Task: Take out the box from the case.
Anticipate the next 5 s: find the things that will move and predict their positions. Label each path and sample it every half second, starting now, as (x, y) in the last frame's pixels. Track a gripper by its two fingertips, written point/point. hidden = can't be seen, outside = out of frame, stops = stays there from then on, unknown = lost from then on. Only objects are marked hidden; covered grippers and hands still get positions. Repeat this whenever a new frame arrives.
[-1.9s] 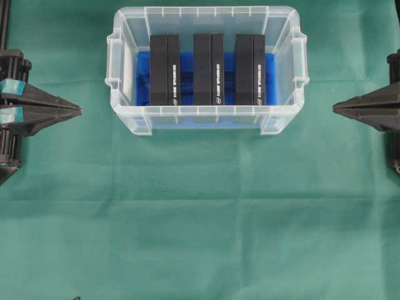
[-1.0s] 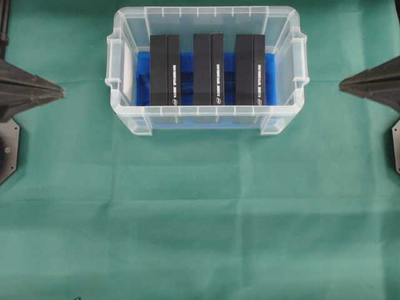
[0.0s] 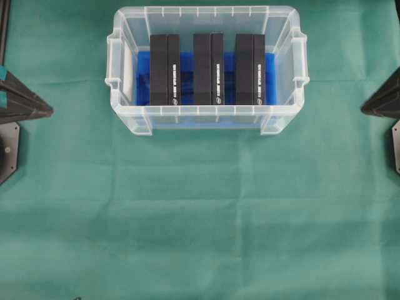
robot's left gripper: (49, 108)/(49, 108) (36, 116)/(36, 116) (32, 117)/(32, 117) (28, 111)/(28, 111) (26, 64)/(26, 64) (26, 50)/(27, 50) (6, 52)/(49, 57) stops
robot's right gripper: (364, 111)/(364, 110) (390, 116)/(391, 115) (387, 114)/(388, 113) (381, 107)/(382, 107) (381, 65)/(382, 65) (379, 46)/(380, 46) (360, 47)/(385, 46) (350, 49)/(399, 46) (347, 48)/(397, 46) (305, 43)/(353, 45) (240, 45)/(288, 44)

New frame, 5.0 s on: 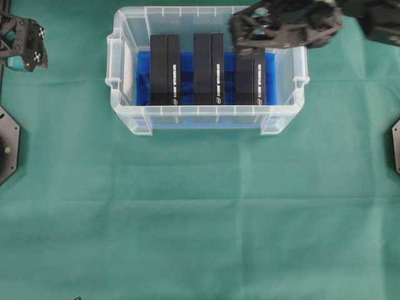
robot's right gripper: (242, 45)/(289, 44) (190, 55)/(237, 52) (186, 55)/(233, 52) (186, 56)/(233, 53) (184, 56)/(231, 54) (184, 56)/(231, 54) (184, 60)/(230, 57) (187, 66)/(231, 63) (187, 69)/(230, 66) (188, 72)/(230, 70) (197, 72)/(229, 71)

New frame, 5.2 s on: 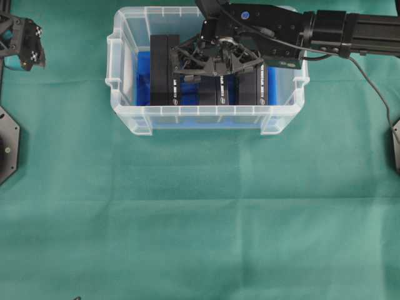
black camera box: (213, 77) (211, 74) (215, 63) (218, 51) (219, 42) (219, 39) (219, 39) (219, 39) (219, 39) (219, 40) (220, 60)
robot's right gripper: (198, 71)/(229, 71) (193, 67)/(225, 67) (197, 57)/(231, 57) (196, 43)/(232, 43) (197, 32)/(235, 33) (197, 29)/(237, 29) (197, 29)/(237, 29) (197, 29)/(237, 29) (197, 29)/(237, 29) (197, 29)/(237, 29) (194, 43)/(234, 43)

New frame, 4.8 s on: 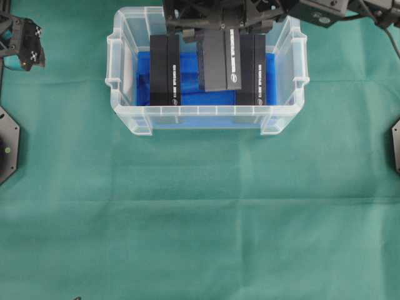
black camera box: (219, 42) (221, 89) (222, 147) (224, 192) (223, 193) (222, 199) (220, 199) (218, 198) (215, 198) stops
robot's right gripper: (197, 31)/(236, 31) (196, 74)/(236, 72) (197, 131)/(238, 128) (202, 178)/(245, 176) (204, 179)/(245, 178) (204, 187)/(240, 185) (206, 194)/(239, 193) (201, 194)/(234, 192) (196, 199)/(240, 197) (195, 197)/(240, 195) (190, 183)/(240, 181)

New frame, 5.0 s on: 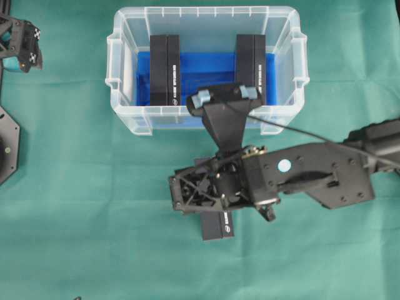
robot's left gripper: outside/(43, 57) outside/(43, 57) outside/(43, 58) outside/(39, 57) outside/(40, 58) outside/(41, 58) outside/(42, 58) (38, 47)/(82, 47) (104, 39)/(149, 42) (135, 36)/(181, 39) (138, 42)/(184, 43)
robot's right gripper: (190, 183)/(240, 181) (183, 174)/(235, 171) (246, 173)/(299, 170) (331, 161)/(382, 159) (330, 127)/(381, 124) (331, 51)/(379, 49) (331, 43)/(379, 41) (331, 43)/(379, 41) (329, 41)/(376, 40) stops

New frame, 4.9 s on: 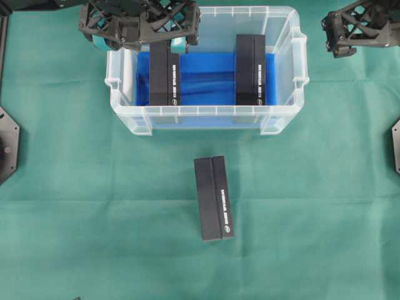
robot's left gripper: (138, 41)/(184, 43) (135, 43)/(180, 45) (136, 43)/(181, 45) (136, 43)/(182, 45) (140, 44)/(185, 46) (141, 55)/(184, 56) (143, 66)/(183, 65) (146, 73)/(185, 73) (149, 75)/(187, 74) (155, 75)/(182, 74) (155, 75)/(181, 75)

